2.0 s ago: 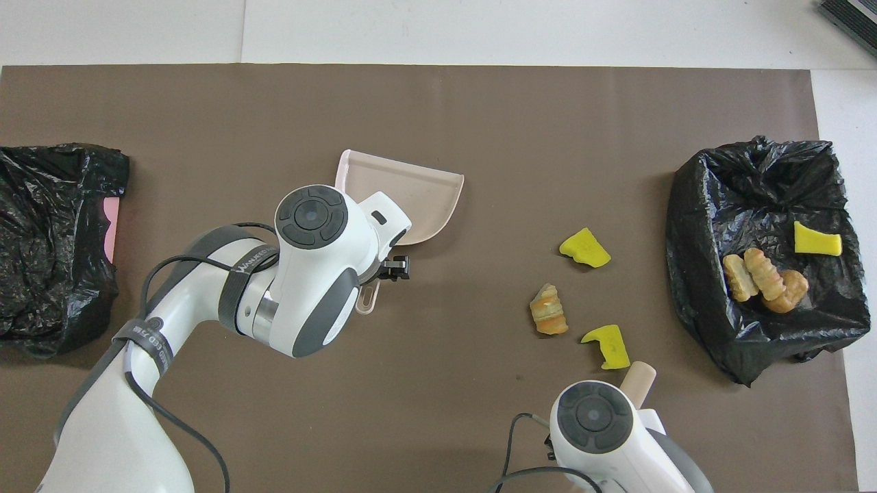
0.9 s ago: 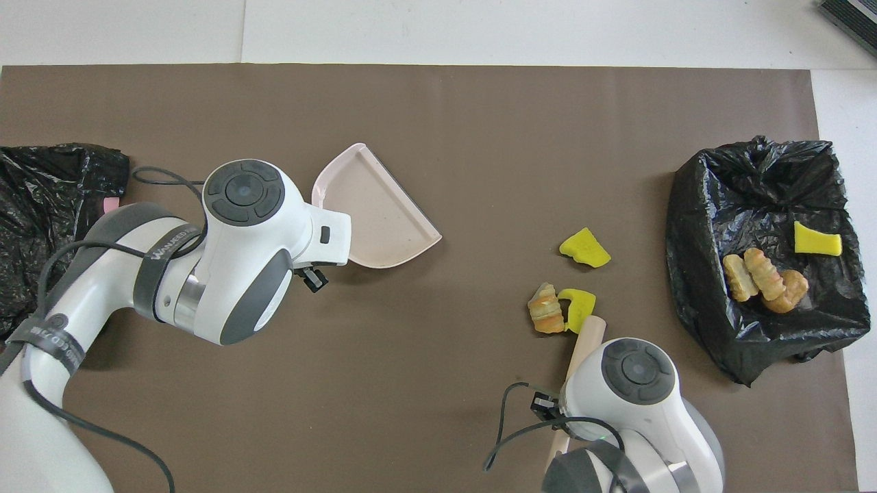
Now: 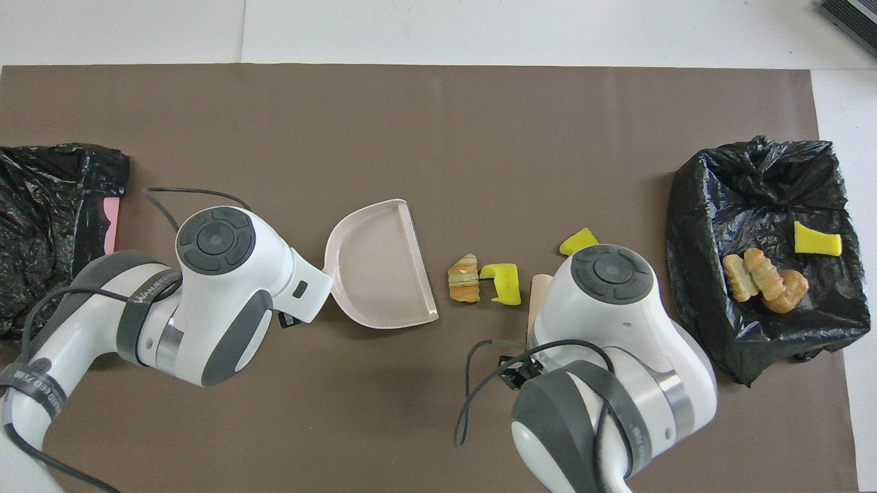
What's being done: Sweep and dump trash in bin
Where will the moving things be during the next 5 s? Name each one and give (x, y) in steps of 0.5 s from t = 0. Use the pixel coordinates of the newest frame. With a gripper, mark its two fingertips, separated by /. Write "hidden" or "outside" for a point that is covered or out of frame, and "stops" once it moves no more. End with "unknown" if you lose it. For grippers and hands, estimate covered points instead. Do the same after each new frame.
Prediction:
beige dustpan: (367, 267) (370, 267) (371, 267) (371, 267) (369, 267) (365, 263) (349, 239) (260, 192) (113, 175) (31, 213) (7, 267)
beige hand brush: (539, 355) (603, 324) (618, 308) (559, 314) (464, 311) (450, 292) (493, 306) (461, 355) (417, 393) (409, 398) (412, 403)
croissant piece: (463, 279) (463, 279) (463, 279) (455, 280) (401, 282) (356, 279) (341, 258) (260, 216) (120, 197) hidden hidden
yellow sponge chunk: (585, 248) (585, 248) (572, 246) (512, 255) (417, 258) (369, 248) (348, 223) (256, 175) (107, 157) (17, 192) hidden
L-shaped yellow sponge piece: (503, 282) (502, 286) (502, 288) (487, 294) (429, 293) (389, 277) (376, 245) (294, 189) (153, 160) (39, 199) (6, 265)
robot's left gripper: (294, 297)/(289, 279) (299, 295)/(294, 278) (298, 296)/(294, 279) (297, 297)/(292, 280) (296, 298)/(292, 282) (294, 298)/(289, 282) (294, 298)/(284, 284) (218, 264)/(201, 254) (71, 257)/(50, 252) outside outside
robot's right gripper: (541, 397)/(525, 394) (617, 367)/(601, 366) (658, 331)/(644, 331) (568, 347)/(554, 350) (472, 344)/(459, 347) (445, 329)/(431, 331) (540, 343)/(523, 346) (475, 407)/(458, 409) (428, 436)/(413, 437) (415, 436)/(401, 436) (428, 434)/(386, 435)

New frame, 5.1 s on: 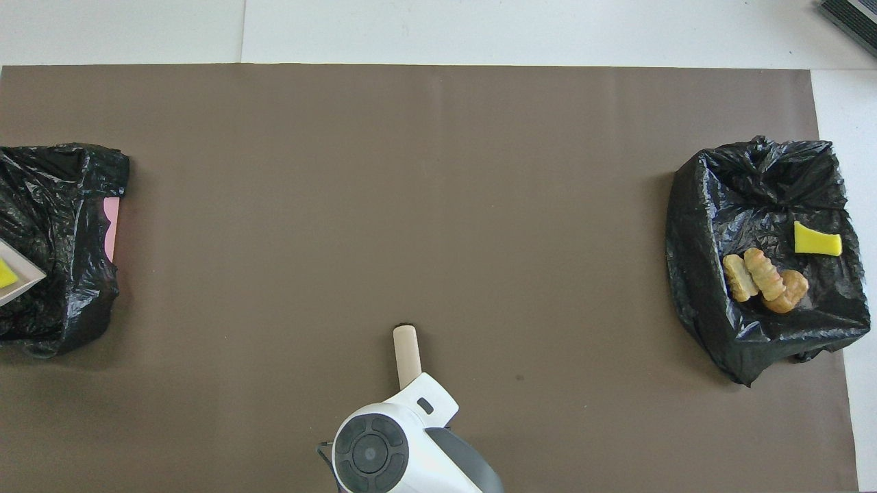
beige dustpan: (6, 274) (3, 296) hidden hidden (22, 171) (112, 158) (242, 153) (343, 169) (399, 186) (412, 200) (413, 205)
croissant piece: hidden (3, 279) (4, 262) (7, 262) (3, 268) hidden hidden hidden hidden hidden hidden
L-shaped yellow sponge piece: (4, 274) (25, 268) (26, 264) (25, 266) (22, 266) (17, 267) hidden (15, 267) stops
robot's left gripper: outside outside outside outside outside (47, 233)/(22, 226) (231, 225)/(210, 221) (353, 238)/(334, 235) (390, 248)/(372, 247) (410, 263)/(393, 261) (426, 258)/(393, 262)
robot's right gripper: (430, 433)/(383, 433) (485, 392)/(423, 398) (565, 329)/(496, 339) (678, 280)/(608, 290) (792, 253)/(718, 255) outside/(804, 234) outside/(805, 225) stops

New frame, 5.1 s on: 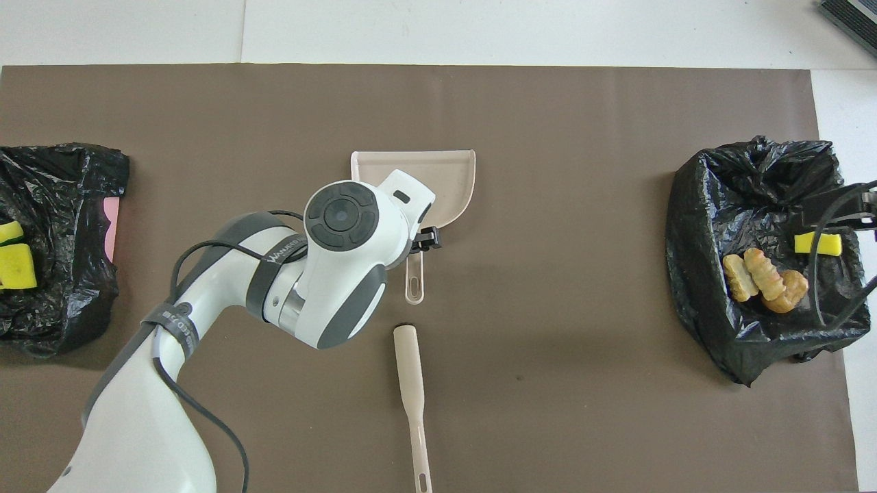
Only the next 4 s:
robot's left gripper: (420, 244)/(375, 252) (311, 204)/(255, 219) (207, 217)/(145, 226) (128, 221)/(60, 224) (78, 213)/outside (46, 208)/outside (35, 213)/outside (34, 223)/outside (33, 224)/outside

